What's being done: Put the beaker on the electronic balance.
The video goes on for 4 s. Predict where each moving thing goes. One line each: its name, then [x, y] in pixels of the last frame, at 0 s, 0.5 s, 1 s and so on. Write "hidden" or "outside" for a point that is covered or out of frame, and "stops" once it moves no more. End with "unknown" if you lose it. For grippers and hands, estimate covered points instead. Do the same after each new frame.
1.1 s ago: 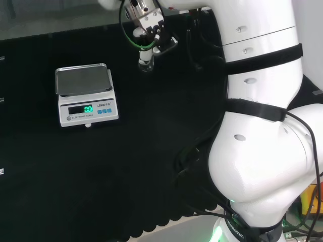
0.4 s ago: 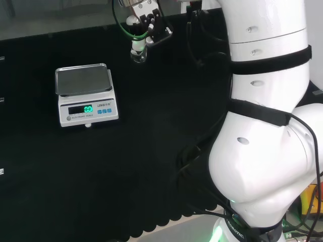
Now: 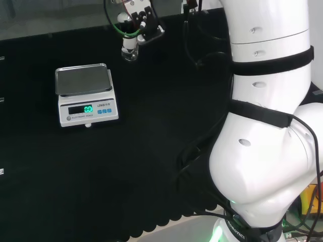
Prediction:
clear glass beaker: [130, 47] [113, 45] [95, 48] [80, 55] [73, 67] [74, 75] stops
robot's hand: [127, 47] [110, 46] [92, 49] [76, 54] [69, 69] [69, 76] [75, 75] [68, 63] [62, 46]

